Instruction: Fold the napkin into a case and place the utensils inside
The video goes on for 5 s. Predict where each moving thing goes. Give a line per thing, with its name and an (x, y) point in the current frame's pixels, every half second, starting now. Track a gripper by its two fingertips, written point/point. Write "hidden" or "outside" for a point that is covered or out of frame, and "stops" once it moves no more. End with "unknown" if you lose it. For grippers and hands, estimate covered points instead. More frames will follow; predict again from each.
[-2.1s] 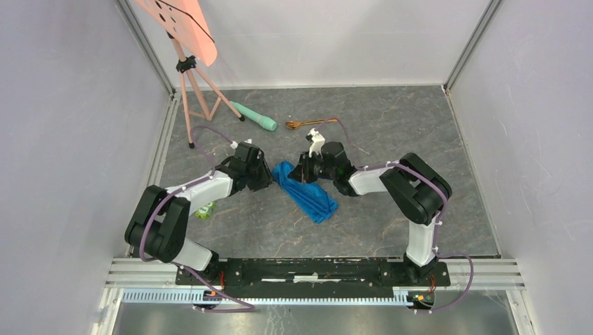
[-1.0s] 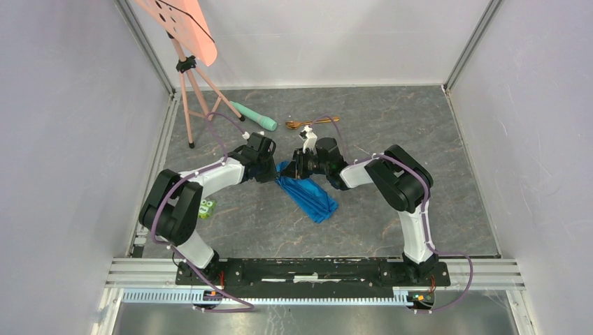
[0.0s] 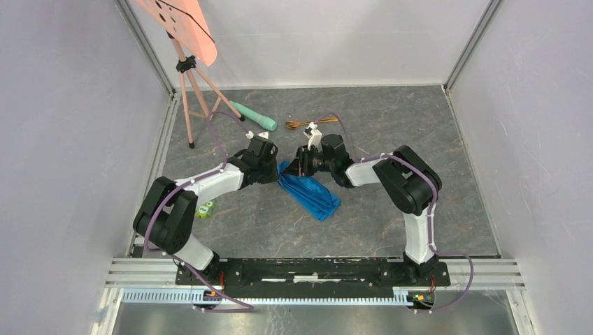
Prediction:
robot's right gripper: (283, 172)/(288, 170) (278, 177)/(278, 177) (282, 174)/(286, 172) (283, 177)/(288, 172) (284, 175)/(286, 173) (282, 175)/(284, 173) (279, 180)/(279, 180) (279, 180)/(279, 180) (279, 181)/(279, 181) (280, 181)/(283, 179) (284, 182)/(284, 182)

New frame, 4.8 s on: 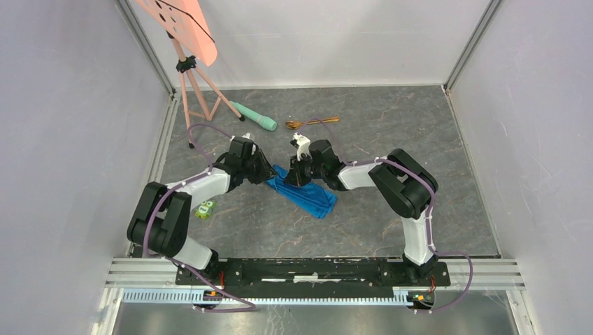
robot's left gripper: (274, 176)/(277, 174) (277, 177)/(280, 175) (276, 176)/(278, 175) (276, 176)/(278, 175) (276, 176)/(278, 175) (265, 179)/(272, 176) (292, 213)/(298, 209) (300, 209)/(300, 208) (301, 209)/(301, 209) (301, 209)/(302, 209) (275, 198)/(275, 197)
robot's right gripper: (284, 181)/(285, 181) (284, 182)/(284, 182) (289, 184)/(296, 176) (299, 195)/(304, 185) (302, 195)/(304, 190) (302, 192)/(302, 192) (301, 194)/(301, 194) (298, 195)/(298, 195) (296, 198)/(296, 198) stops

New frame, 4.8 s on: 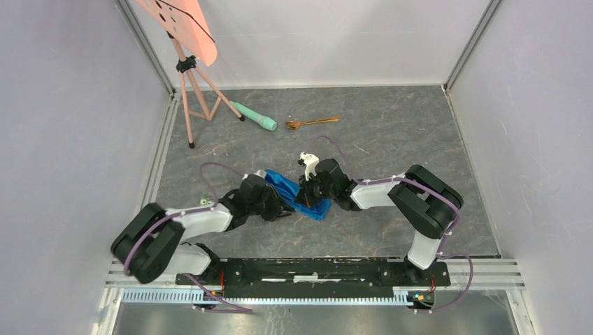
robot's left gripper: (290, 211)/(293, 209) (276, 182)/(276, 182) (279, 184)/(279, 184) (276, 184)/(276, 184) (270, 177)/(274, 175) (263, 182)/(263, 182) (265, 181)/(265, 181) (265, 181)/(265, 181) (265, 181)/(265, 181) (265, 181)/(265, 181) (257, 181)/(261, 176)
robot's right gripper: (296, 200)/(296, 200) (295, 200)/(296, 199) (295, 202)/(298, 199) (296, 198)/(299, 194) (303, 203)/(305, 200) (303, 203)/(305, 201) (302, 204)/(306, 199) (276, 200)/(283, 181) (280, 203)/(287, 187) (281, 194)/(286, 186) (282, 194)/(282, 194)

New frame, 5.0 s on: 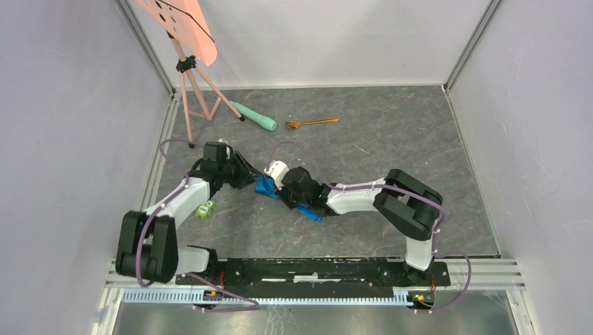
blue napkin: (289, 198) (282, 213) (289, 216) (293, 214) (292, 212) (291, 208) (288, 204) (301, 190) (307, 190) (314, 190) (354, 188)
robot's left gripper: (255, 179)/(260, 174) (240, 175)/(249, 170) (243, 180)/(252, 175) (267, 182)/(274, 176) (277, 182)/(280, 179) (273, 181)/(278, 177) (263, 181)/(271, 175) (259, 183)/(268, 177) (272, 185)/(282, 181) (291, 192)/(301, 190) (345, 194)/(355, 194)
robot's right gripper: (281, 195)/(281, 195) (272, 208)/(272, 208) (282, 203)/(282, 203) (295, 181)/(303, 179) (302, 229)/(304, 226) (316, 227)/(319, 223) (293, 241)/(299, 232) (325, 196)/(336, 192) (336, 184)/(348, 180) (338, 186)/(350, 181) (359, 182)/(375, 178)

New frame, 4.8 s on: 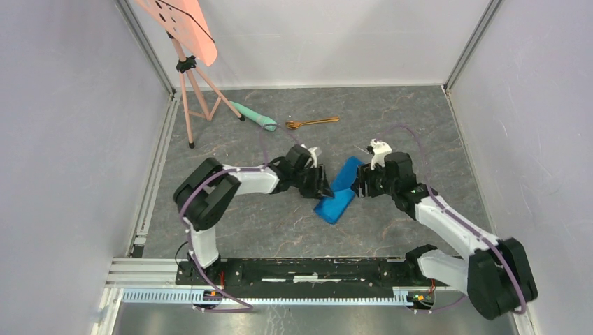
blue napkin: (340, 191) (383, 184) (406, 178) (410, 176) (410, 176) (422, 171) (428, 169) (430, 170) stops
robot's left gripper: (324, 197)/(334, 197) (379, 193)/(388, 193) (400, 188)/(408, 187) (354, 194)/(365, 192) (315, 180)/(327, 181) (299, 181)/(312, 185) (296, 184)/(309, 188) (296, 183)/(309, 187) (293, 183)/(306, 187) (290, 182)/(304, 185) (288, 186)/(305, 184)
robot's right gripper: (351, 187)/(365, 182) (377, 170)/(395, 168) (393, 157)/(414, 156) (386, 159)/(407, 160) (378, 200)/(395, 202) (418, 193)/(434, 201) (430, 182)/(446, 191) (398, 150)/(412, 157) (390, 144)/(396, 151) (383, 144)/(393, 150) (339, 114)/(355, 110)

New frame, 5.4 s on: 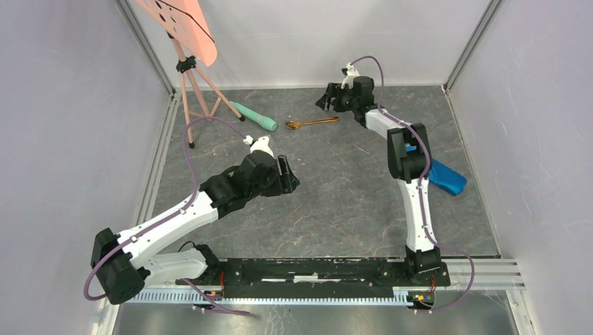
gold spoon: (312, 122) (312, 132) (309, 139) (308, 140) (308, 140) (315, 143) (325, 149) (330, 151) (343, 149) (382, 149) (400, 152)
copper fork: (311, 123) (311, 134) (308, 148) (309, 150) (309, 150) (310, 151) (314, 157) stops
robot's left gripper: (282, 184)/(298, 181) (276, 181)/(292, 178) (271, 178)/(288, 175) (268, 180)/(285, 177) (267, 182)/(284, 179) (265, 183)/(282, 180) (265, 183)/(282, 180) (261, 181)/(278, 177) (258, 170)/(277, 170) (262, 171)/(282, 175) (259, 169)/(280, 174)
robot's right gripper: (317, 104)/(331, 103) (306, 127)/(317, 126) (306, 148)/(314, 143) (304, 141)/(313, 136) (302, 135)/(307, 132) (308, 136)/(308, 135) (322, 148)/(326, 143) (319, 145)/(319, 145) (329, 149)/(329, 149) (379, 139)/(379, 139) (390, 147)/(390, 147)

